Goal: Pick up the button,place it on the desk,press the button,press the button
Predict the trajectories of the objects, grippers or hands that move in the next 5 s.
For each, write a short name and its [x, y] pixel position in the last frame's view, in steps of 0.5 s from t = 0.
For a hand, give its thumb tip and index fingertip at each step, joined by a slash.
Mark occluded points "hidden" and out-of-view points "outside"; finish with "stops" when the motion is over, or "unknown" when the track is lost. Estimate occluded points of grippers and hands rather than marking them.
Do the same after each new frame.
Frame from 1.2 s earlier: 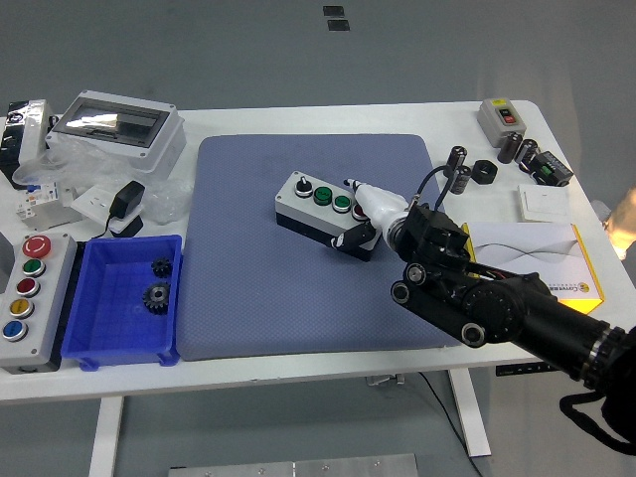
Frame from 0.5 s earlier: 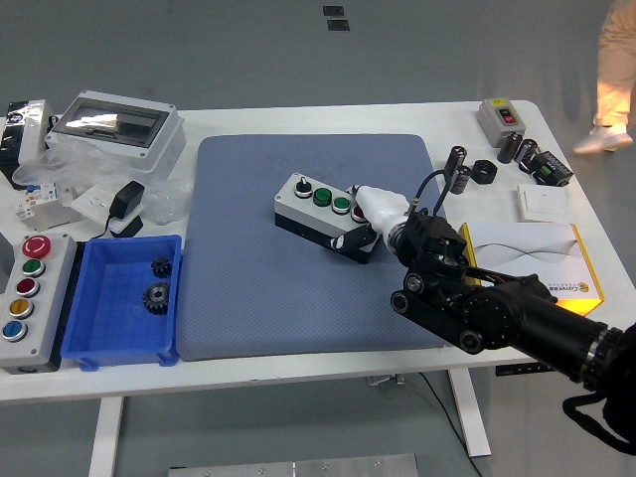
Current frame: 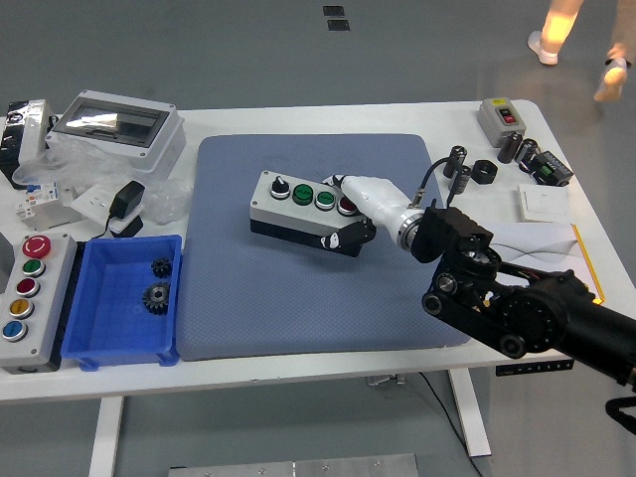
grey four-button control box: [308, 213] [298, 244] [319, 262] [326, 265] [331, 267] [331, 263] [333, 262] [339, 262] [346, 263] stops
white and black robot hand: [323, 242]/[324, 182] [315, 274]/[297, 209] [341, 289]/[321, 227] [347, 291]/[328, 232] [353, 291]/[329, 235] [348, 286]/[329, 230] [350, 284]/[332, 229] [355, 270]/[332, 221] [361, 253]/[330, 212] [407, 224]/[381, 192] [425, 254]/[397, 231]

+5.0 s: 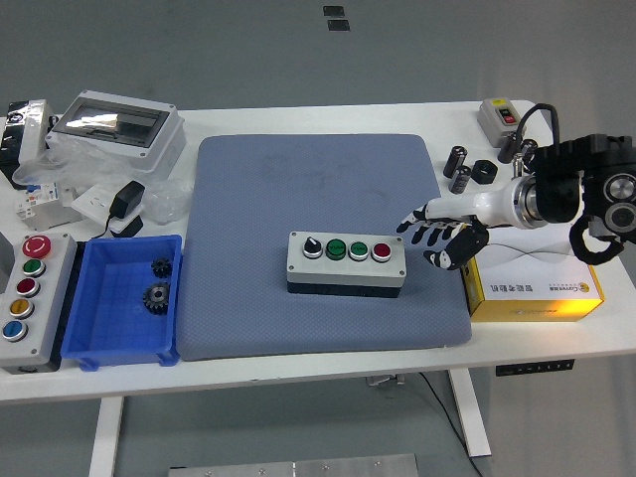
white and black robot hand: [425, 254]/[397, 231] [407, 256]/[382, 238] [411, 268]/[386, 246] [413, 253]/[388, 233] [431, 181]/[409, 161] [542, 119]/[536, 88] outside outside outside [634, 124]/[630, 70] [618, 122]/[608, 73]

